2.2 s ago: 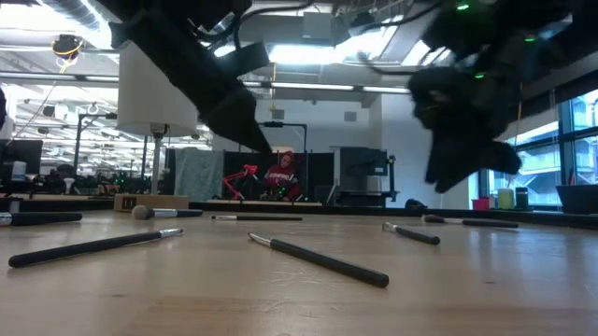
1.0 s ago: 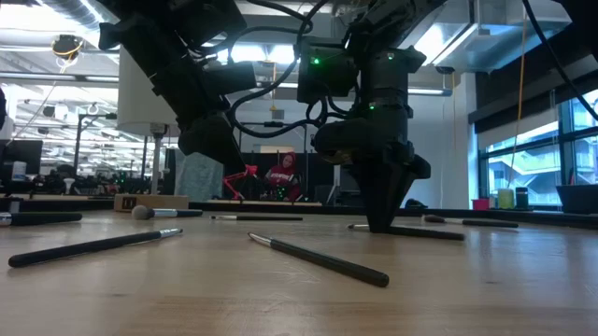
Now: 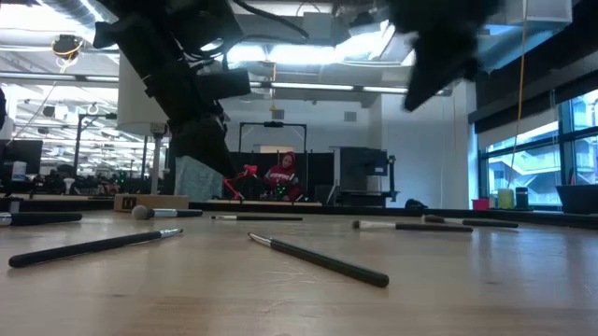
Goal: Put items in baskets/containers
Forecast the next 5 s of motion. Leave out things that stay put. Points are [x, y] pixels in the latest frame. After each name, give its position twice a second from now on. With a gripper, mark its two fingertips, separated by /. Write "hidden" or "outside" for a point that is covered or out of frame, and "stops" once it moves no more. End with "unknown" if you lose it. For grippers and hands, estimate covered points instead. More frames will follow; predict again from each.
black makeup brush with fluffy tip: [412, 227] [411, 225] [410, 224] [410, 224] [409, 224] [409, 224] [408, 224] [410, 224] [397, 224] [408, 228] [419, 232]
robot's left gripper: [231, 169]/[233, 177] [247, 153]/[249, 161] [237, 128]/[239, 134] [210, 163]/[213, 169] [210, 163]/[213, 169] [210, 163]/[213, 169] [210, 163]/[212, 169] [210, 163]/[212, 169] [209, 164]/[212, 170] [200, 168]/[203, 174] [217, 160]/[220, 165]
robot's right gripper: [409, 109]/[409, 109] [398, 130]/[399, 131] [390, 184]/[392, 185] [382, 204]/[384, 205] [388, 219]/[389, 219] [381, 203]/[380, 203] [388, 223]/[385, 222] [400, 234]/[400, 234] [376, 221]/[376, 221] [390, 158]/[391, 159] [391, 135]/[389, 139]

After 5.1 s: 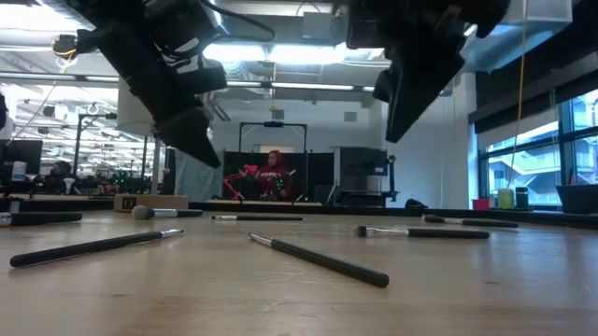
black makeup brush with fluffy tip: [421, 232] [418, 232] [415, 231] [413, 231] [412, 231] [415, 231] [410, 200] [433, 142] [518, 81] [583, 72] [589, 135]
robot's left gripper: [215, 161]/[218, 167] [209, 166]/[211, 172] [206, 167]/[207, 174] [206, 167]/[208, 173] [206, 167]/[208, 173] [207, 167]/[208, 173] [207, 167]/[208, 173] [200, 170]/[201, 176] [206, 165]/[209, 171] stops
robot's right gripper: [393, 135]/[389, 140] [393, 164]/[386, 161] [392, 194]/[387, 192] [386, 222]/[381, 219] [407, 249]/[402, 246] [405, 254]/[404, 254] [401, 240]/[400, 240] [389, 121]/[389, 122] [499, 64]/[498, 67] [590, 66]/[585, 69] outside/[596, 100]

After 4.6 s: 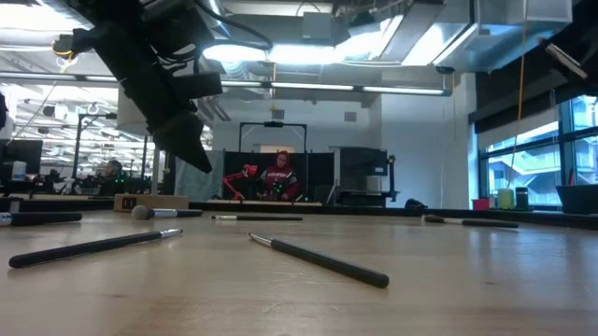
black makeup brush with fluffy tip: [585, 77] [590, 135] [592, 137] [592, 137] [592, 137] [592, 137] [592, 137] [592, 137] [592, 137] hidden hidden
robot's left gripper: [206, 166]/[209, 172] [207, 165]/[210, 171] [255, 150]/[260, 149] [304, 188]/[309, 187] [377, 183]/[390, 179] [348, 178]/[369, 176] [401, 163]/[423, 151] [522, 159]/[563, 141] outside outside outside
robot's right gripper: [593, 70]/[587, 74] outside/[595, 101] [497, 3]/[494, 14] [419, 85]/[422, 90] [389, 76]/[391, 82] [432, 73]/[432, 79] [440, 55]/[440, 61] [522, 115]/[523, 117] [540, 108]/[539, 109] [537, 92]/[535, 95] [536, 89]/[535, 93]

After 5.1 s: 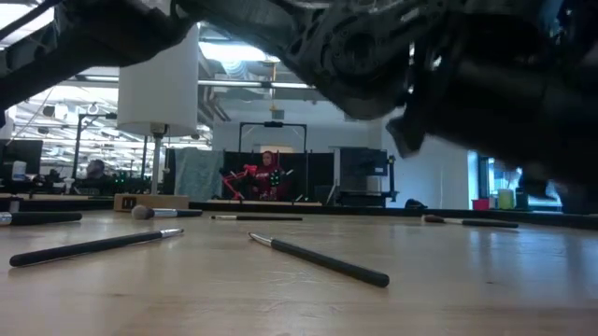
makeup brush with long silver ferrule: hidden hidden [593, 248] [588, 250] [582, 253] [581, 253] [581, 253] [581, 253] [581, 253] [570, 254] [546, 254]
robot's left gripper: outside outside [594, 144]/outside [578, 248]/outside [552, 269]/outside [548, 198]/[566, 192] outside outside outside outside [558, 277]/[558, 279]

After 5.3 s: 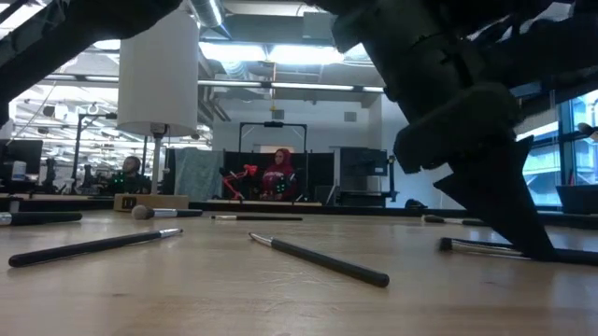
makeup brush with long silver ferrule: [531, 253] hidden [560, 70] [572, 119] hidden [591, 108] [588, 122] stops
robot's left gripper: [520, 276]/[520, 279] [484, 131]/[482, 134] [532, 64]/[529, 67] [554, 85]/[551, 88] [592, 86]/[587, 91] [587, 91]/[579, 98] [593, 93]/[571, 112] [558, 36]/[554, 58] [448, 50]/[456, 63] [308, 154]/[311, 159] [293, 181]/[294, 183]
robot's right gripper: [537, 83]/[534, 87] [545, 88]/[540, 92] [537, 84]/[534, 88] [535, 83]/[531, 87] [535, 83]/[531, 87] [535, 83]/[531, 87] [535, 83]/[531, 87] [530, 79]/[527, 83] [528, 70]/[525, 76] [531, 74]/[528, 79] [539, 85]/[534, 90]

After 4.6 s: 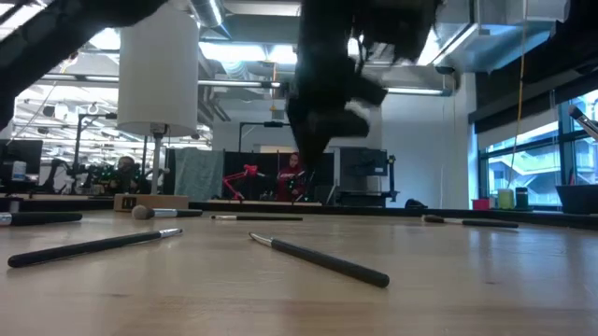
thin black makeup brush: [257, 218] [257, 218] [257, 218] [257, 218] [257, 218] [257, 218] [260, 216] [287, 189] [365, 104] [461, 54] [553, 50]
robot's left gripper: [302, 165]/[305, 169] [288, 175]/[290, 177] [273, 198]/[274, 199] [269, 179]/[270, 179] [239, 211]/[241, 213] [235, 216]/[237, 217] [230, 222]/[230, 223] [265, 197]/[265, 197] [335, 103]/[335, 103] [413, 55]/[413, 56] [506, 48]/[506, 49]
robot's right gripper: [532, 74]/[529, 80] [539, 88]/[535, 92] [541, 87]/[536, 90] [553, 82]/[549, 85] [547, 77]/[543, 80] [546, 76]/[541, 79] [546, 76]/[542, 79] [545, 76]/[540, 78] [527, 35]/[524, 41] outside outside

